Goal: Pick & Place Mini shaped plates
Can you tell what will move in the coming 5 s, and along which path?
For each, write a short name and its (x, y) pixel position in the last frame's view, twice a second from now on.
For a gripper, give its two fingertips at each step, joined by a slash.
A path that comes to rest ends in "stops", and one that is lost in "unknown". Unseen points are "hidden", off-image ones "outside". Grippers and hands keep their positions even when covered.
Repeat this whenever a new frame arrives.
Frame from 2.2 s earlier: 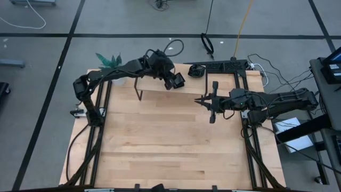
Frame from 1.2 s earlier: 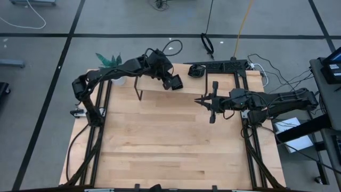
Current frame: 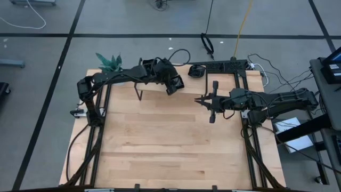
robot's left gripper: (173, 77)/(176, 82) (164, 73)/(168, 79) (138, 101)/(138, 108) (135, 113)/(135, 120) stops
robot's right gripper: (195, 100)/(195, 99) (196, 99)/(196, 98) (214, 101)/(214, 100) (214, 105)/(214, 105) (213, 109)/(213, 109) stops

